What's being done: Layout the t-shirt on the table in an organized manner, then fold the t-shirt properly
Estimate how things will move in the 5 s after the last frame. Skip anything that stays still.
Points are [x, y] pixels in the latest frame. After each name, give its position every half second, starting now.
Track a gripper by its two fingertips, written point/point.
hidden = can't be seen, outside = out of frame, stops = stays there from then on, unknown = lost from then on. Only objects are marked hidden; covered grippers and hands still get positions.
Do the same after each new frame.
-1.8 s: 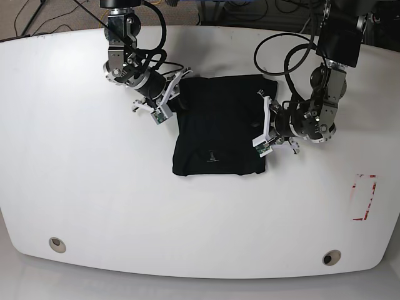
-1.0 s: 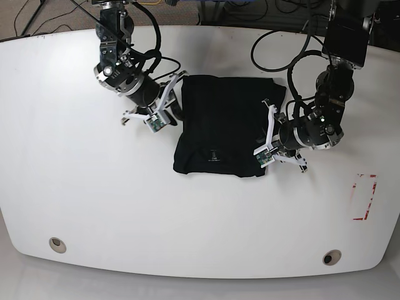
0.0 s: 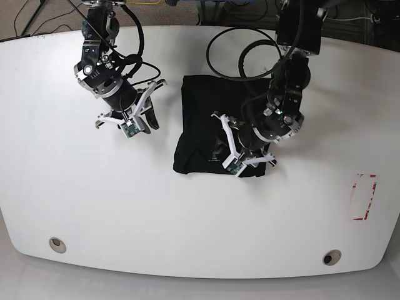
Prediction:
black folded t-shirt: [226, 126] [226, 126] [229, 127] [233, 128] [248, 126] [270, 124] [304, 120] [317, 118] [317, 118] [314, 125] [331, 116]
robot's left gripper: [225, 163]/[214, 154] [194, 153]/[183, 143] [206, 142]/[196, 135] [215, 142]/[204, 136] [235, 138]/[225, 133] [253, 135]/[244, 129] [287, 133]/[278, 126] [292, 132]/[282, 124] [313, 133]/[301, 128] [306, 134]/[294, 131] [330, 120]/[319, 116]
robot's right gripper: [155, 130]/[149, 133] [149, 129]/[143, 132] [138, 132]/[132, 135] [135, 132]/[129, 134] [134, 126]/[128, 128] [136, 123]/[130, 126] [137, 123]/[130, 125] [137, 122]/[131, 125] [142, 118]/[136, 121] stops

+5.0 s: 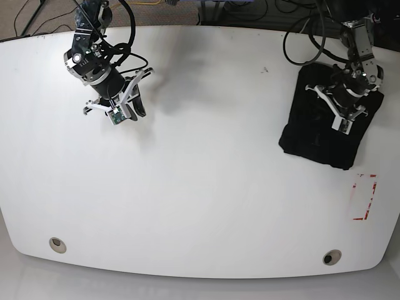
black folded t-shirt: [331, 116] [370, 101] [382, 95] [385, 92] stops
robot's left gripper: [330, 120]/[319, 116] [375, 107]/[365, 104] [388, 102]/[377, 100] [394, 104]/[383, 101] [394, 105]/[384, 102] [397, 119]/[386, 115] [392, 132]/[381, 128] [375, 143]/[363, 139] [330, 151]/[317, 146] [293, 152]/[280, 146] [259, 145]/[246, 137]
robot's right gripper: [141, 118]/[135, 121] [141, 117]/[135, 120] [145, 117]/[139, 120] [145, 117]/[139, 120] [144, 117]/[138, 120] [143, 116]/[137, 119] [143, 116]/[137, 119] [139, 111]/[133, 114] [141, 111]/[135, 114] [121, 114]/[114, 117] [113, 118]/[107, 120]

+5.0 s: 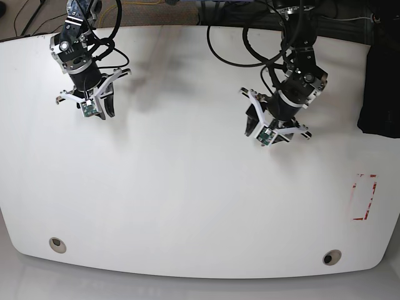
gray printed t-shirt: hidden hidden [191, 170] [236, 172] stops
robot's left gripper: [259, 145]/[246, 137] [238, 114]/[225, 106] [269, 102]/[256, 94] [276, 113]/[262, 105] [281, 119]/[268, 112] [298, 147]/[284, 141] [320, 158]/[306, 153] [331, 150]/[317, 147] [331, 147]/[317, 144] [330, 148]/[316, 145] [328, 146]/[314, 143]
robot's right gripper: [113, 118]/[107, 120] [116, 112]/[110, 114] [117, 99]/[111, 102] [119, 108]/[112, 111] [124, 110]/[117, 112] [138, 138]/[131, 141] [170, 170]/[147, 182] [200, 194]/[179, 207] [220, 216]/[200, 225] [221, 200]/[203, 207] [211, 194]/[210, 195]

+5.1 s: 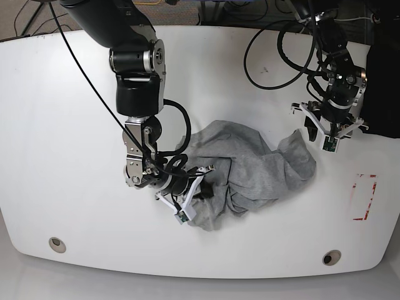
gray printed t-shirt: [238, 171] [239, 178] [216, 194] [195, 209] [188, 225] [191, 231] [199, 228] [195, 228] [184, 231] [178, 231] [178, 231]
robot's left gripper: [327, 145]/[313, 142] [306, 140]/[293, 135] [273, 136]/[261, 130] [250, 133]/[238, 127] [246, 141]/[235, 134] [247, 152]/[235, 145] [240, 159]/[228, 153] [240, 161]/[228, 155] [235, 159]/[224, 153] [236, 169]/[223, 163] [232, 182]/[211, 174]
robot's right gripper: [209, 197]/[208, 198] [182, 222]/[181, 223] [162, 262]/[160, 263] [178, 293]/[177, 295] outside outside outside outside outside outside outside

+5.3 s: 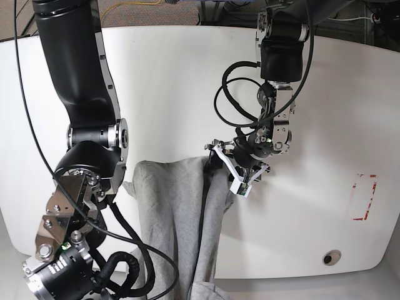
gray printed t-shirt: [178, 230] [179, 229] [181, 226] [171, 220] [163, 213] [158, 208] [159, 208] stops
robot's left gripper: [229, 182]/[209, 175] [219, 182]/[215, 181] [227, 190]/[225, 189] [263, 197]/[261, 196] [300, 205]/[298, 204] [256, 187]/[240, 178] [250, 192]/[234, 185] [238, 192]/[223, 185] [228, 177]/[214, 169] [218, 172]/[217, 172] [235, 179]/[234, 178]

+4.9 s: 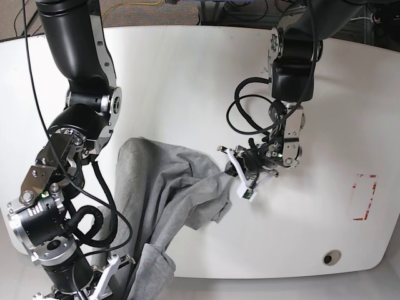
gray printed t-shirt: [160, 208] [167, 208] [190, 211] [211, 229] [222, 262] [222, 273] [214, 253] [203, 212] [195, 177] [200, 159] [201, 145]
robot's left gripper: [230, 176]/[229, 175] [263, 214]/[261, 214] [315, 244]/[313, 243] [359, 299]/[357, 299] outside outside outside [355, 220]/[353, 220] [365, 144]/[364, 144] [368, 113]/[366, 113] [368, 91]/[367, 91]
robot's right gripper: outside outside outside outside outside outside outside [74, 197]/[73, 198] [90, 135]/[89, 135] [105, 101]/[103, 101] [111, 75]/[109, 75]

